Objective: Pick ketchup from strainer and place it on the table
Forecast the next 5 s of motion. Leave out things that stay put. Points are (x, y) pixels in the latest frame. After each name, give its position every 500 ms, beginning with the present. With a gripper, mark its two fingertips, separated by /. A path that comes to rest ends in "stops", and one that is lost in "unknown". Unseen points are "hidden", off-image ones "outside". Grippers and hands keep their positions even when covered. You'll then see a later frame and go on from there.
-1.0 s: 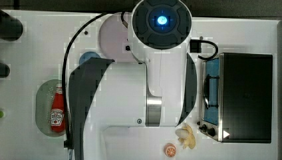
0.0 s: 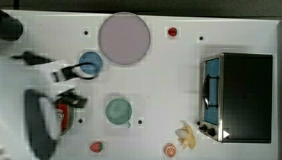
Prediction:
red ketchup bottle: (59, 110) (59, 110) (59, 110) (59, 110) (58, 108) (57, 110) (54, 108) (51, 91) hidden hidden (147, 91)
gripper: (78, 100)/(51, 90) (41, 117)/(15, 116) (49, 120)/(25, 120) (59, 119)/(38, 118) (65, 114)/(46, 111) (62, 114)/(49, 112) (60, 119)/(46, 117) (49, 102)/(32, 99) (106, 77)/(89, 72) (163, 87)/(150, 79) (158, 96)/(146, 90)

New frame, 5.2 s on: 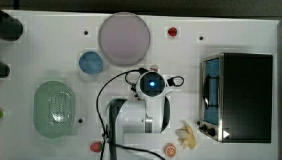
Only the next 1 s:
gripper: (154, 99)/(141, 93) (154, 99)/(137, 92) (159, 83)/(139, 70)

